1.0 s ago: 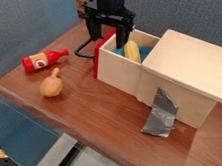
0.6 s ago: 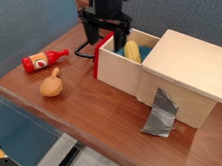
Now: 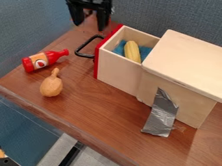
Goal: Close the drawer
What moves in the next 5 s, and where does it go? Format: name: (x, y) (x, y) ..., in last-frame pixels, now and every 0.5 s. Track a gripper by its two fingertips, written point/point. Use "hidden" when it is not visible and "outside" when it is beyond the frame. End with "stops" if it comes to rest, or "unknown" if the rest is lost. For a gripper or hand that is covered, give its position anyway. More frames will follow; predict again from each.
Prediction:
wooden drawer with red front and black handle: (123, 60) (123, 60) (123, 60) (123, 60) (123, 60) (123, 60) (124, 60) (126, 61) (129, 62) (135, 65) (150, 71)
yellow toy corn: (133, 53) (133, 53) (133, 53) (133, 53) (133, 53) (133, 53) (133, 54) (136, 54) (139, 55) (142, 57) hidden
blue cloth: (132, 54) (132, 54) (132, 54) (132, 54) (132, 54) (132, 54) (133, 54) (135, 55) (138, 56) (144, 59) (159, 65)
black robot gripper: (78, 25)/(101, 31) (72, 19)/(90, 25) (67, 28)/(82, 34) (63, 34)/(78, 43) (62, 36)/(77, 46) (61, 33)/(77, 44) (63, 36)/(78, 46) (65, 43)/(80, 52) (68, 45)/(83, 55) (75, 48)/(90, 57) (89, 53)/(104, 62)

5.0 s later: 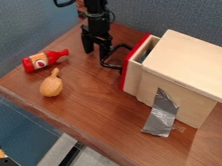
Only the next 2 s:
wooden drawer with red front and black handle: (150, 71) (168, 78) stops
black robot gripper: (89, 53)/(104, 62) (102, 59)/(117, 67) (94, 47)/(111, 56) (87, 36)/(105, 45) (83, 29)/(102, 38)

